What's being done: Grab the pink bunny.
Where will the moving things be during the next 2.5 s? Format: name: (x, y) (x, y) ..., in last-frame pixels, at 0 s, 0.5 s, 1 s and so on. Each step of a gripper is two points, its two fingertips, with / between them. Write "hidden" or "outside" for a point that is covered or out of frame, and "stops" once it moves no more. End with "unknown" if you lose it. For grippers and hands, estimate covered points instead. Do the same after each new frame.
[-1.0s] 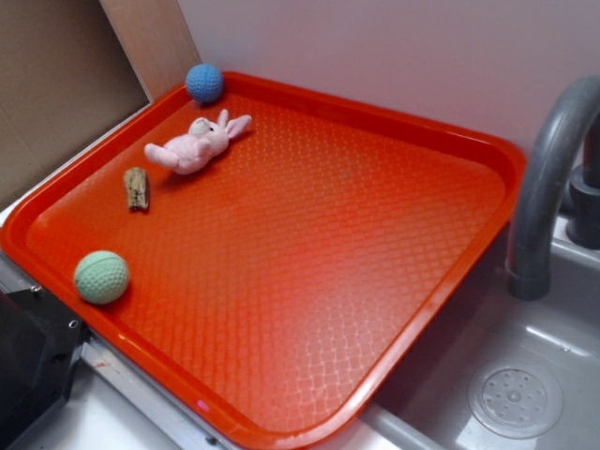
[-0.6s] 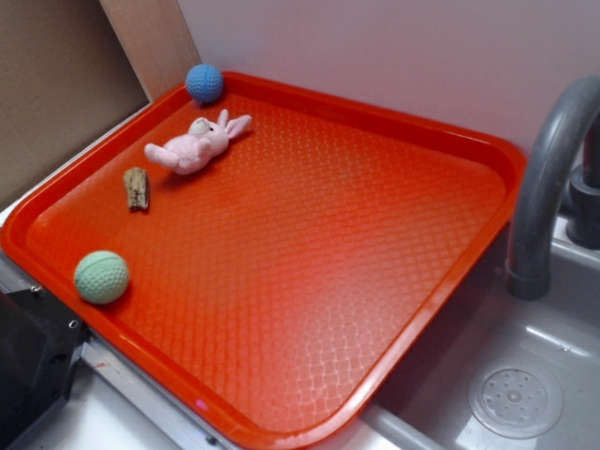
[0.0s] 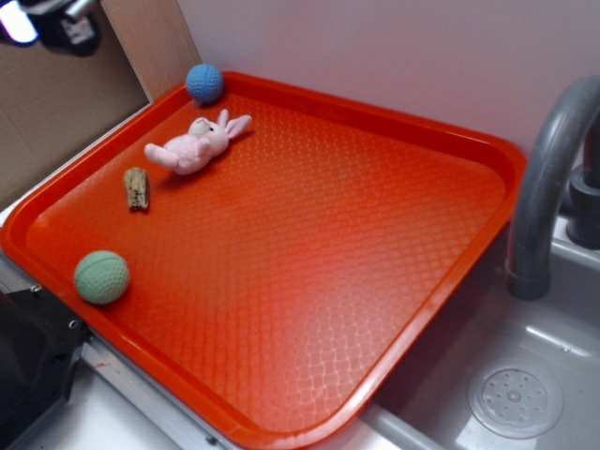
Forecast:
pink plush bunny: (197, 146) (197, 146) (198, 147) (199, 148) (195, 139) (184, 115)
robot's right gripper: (37, 34)/(86, 42) (105, 67)/(154, 76) (144, 105)/(189, 114) (179, 150)/(220, 165) (186, 155)/(221, 169) (178, 124)/(211, 143)

